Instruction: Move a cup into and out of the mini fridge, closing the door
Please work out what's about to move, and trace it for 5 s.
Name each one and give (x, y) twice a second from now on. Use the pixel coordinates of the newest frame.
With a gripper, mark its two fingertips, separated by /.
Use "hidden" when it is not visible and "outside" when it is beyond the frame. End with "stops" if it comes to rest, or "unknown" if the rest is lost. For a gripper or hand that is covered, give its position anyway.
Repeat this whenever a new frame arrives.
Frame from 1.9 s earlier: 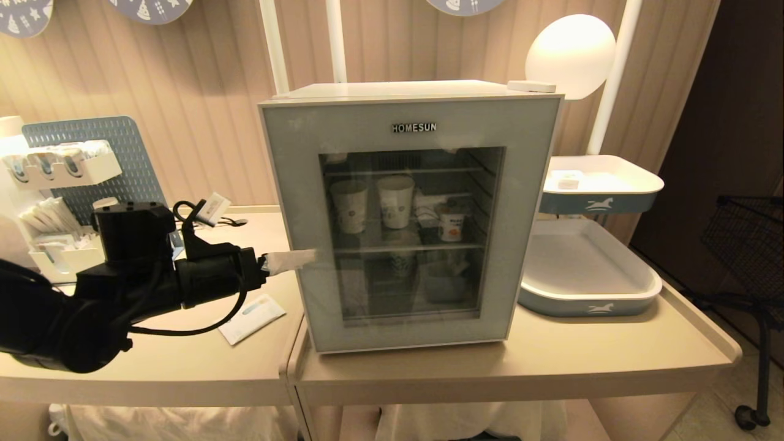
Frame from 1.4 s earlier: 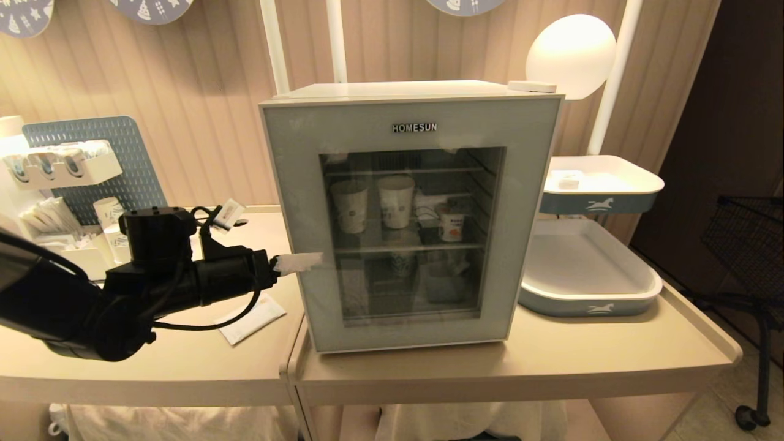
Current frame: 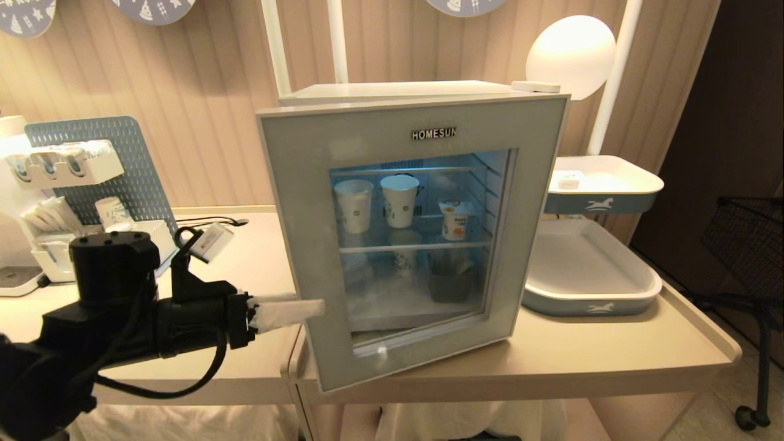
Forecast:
mini fridge glass door: (416, 236) (419, 244) (421, 247) (421, 247) (421, 247) (465, 267) (555, 279) (601, 284) (606, 284) (633, 282) (649, 279)
robot's left gripper: (311, 297)/(331, 308) (286, 336)/(296, 377) (256, 368)/(271, 405) (281, 330)/(283, 330) (328, 301)/(330, 301) (383, 347)/(385, 348) outside outside outside outside outside

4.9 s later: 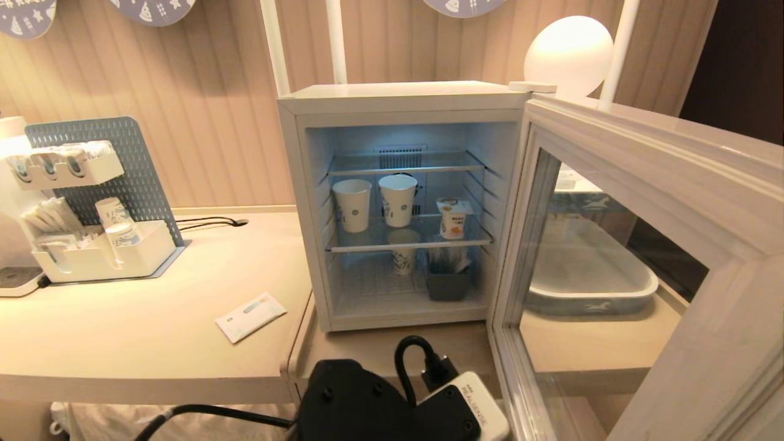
mini fridge glass door: (649, 279) (649, 279) (649, 279) (649, 279) (647, 277) (639, 271) (587, 250) (553, 234) (583, 231) (635, 229) (677, 230)
yogurt cup with orange print: (453, 221) (453, 221) (453, 221) (453, 221) (453, 219) (452, 215) (445, 198) (439, 187) (461, 185) (496, 184) (534, 183)
robot's left gripper: outside (326, 317)/(328, 319) outside outside outside outside stops

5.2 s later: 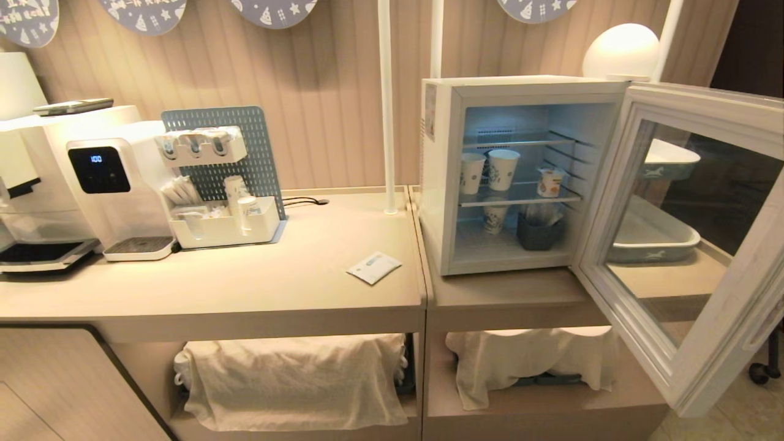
mini fridge glass door: (692, 230) (711, 239) (730, 254) (742, 274) (756, 300) stops
yogurt cup with orange print: (550, 183) (566, 187) (587, 200) (620, 221) (665, 246) (659, 246) (659, 246) (659, 246) (659, 246) (659, 246) (666, 247)
robot's right gripper: outside outside outside outside outside outside (780, 334)/(782, 334) (694, 267)/(698, 268) (646, 238)/(692, 245) (614, 234)/(672, 242) (623, 228)/(663, 232)

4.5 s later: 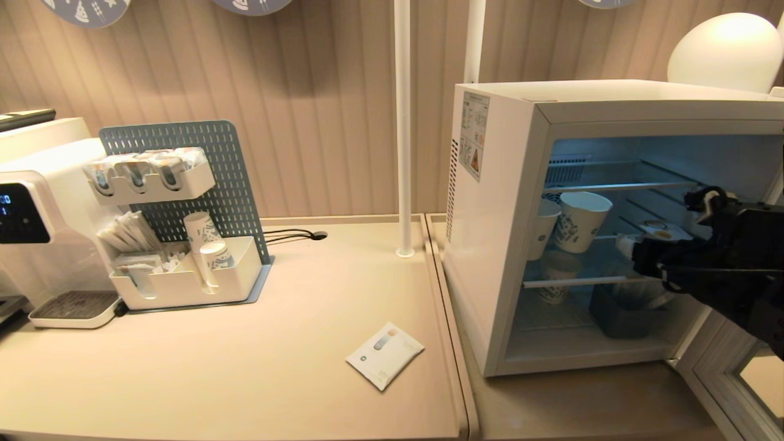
yogurt cup with orange print: (659, 246) (666, 247) (673, 247) (705, 253) hidden hidden hidden hidden (681, 65) (674, 68) (673, 69)
robot's right gripper: (616, 234)/(673, 242) (621, 228)/(664, 232) (641, 235)/(663, 238) (669, 242)/(694, 245) (743, 275)/(770, 278) outside outside outside (648, 58)/(673, 65) (618, 89)/(641, 95) (603, 98)/(644, 108)

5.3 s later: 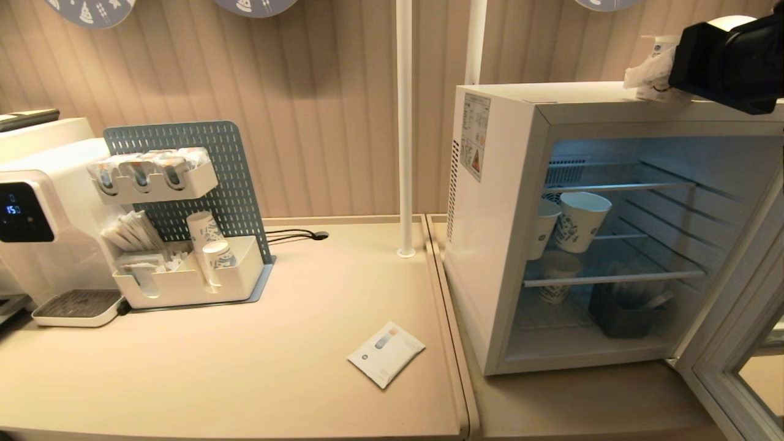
mini fridge glass door: (752, 303) (752, 303) (752, 303) (752, 303) (752, 303) (752, 303) (752, 303) (749, 295) (743, 283) (733, 271) (723, 259)
yogurt cup with orange print: (674, 69) (675, 68) (675, 67) (675, 67) (675, 67) (675, 67) (675, 67) (662, 68) (638, 68) (607, 68) (575, 67)
robot's right gripper: (610, 100)/(656, 111) (642, 103)/(703, 119) (697, 90)/(763, 114) outside stops

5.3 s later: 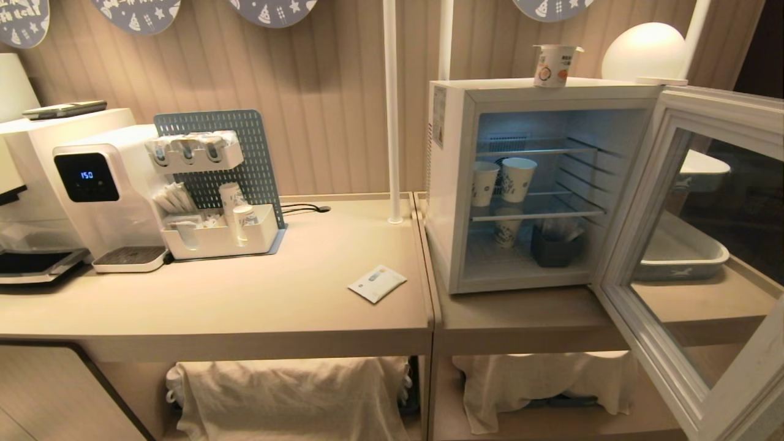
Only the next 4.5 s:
mini fridge glass door: (717, 251) (682, 252) (656, 252) (647, 252) (647, 252) (647, 252) (647, 251) (568, 250) (501, 231) (485, 218)
yogurt cup with orange print: (554, 66) (497, 67) (463, 67) (454, 67) stops
robot's right gripper: outside outside outside (474, 258)/(475, 257) outside (755, 275)/(756, 277) (640, 299)/(641, 300) (570, 301)/(571, 303) (546, 221)/(547, 221) (501, 203)/(503, 203)

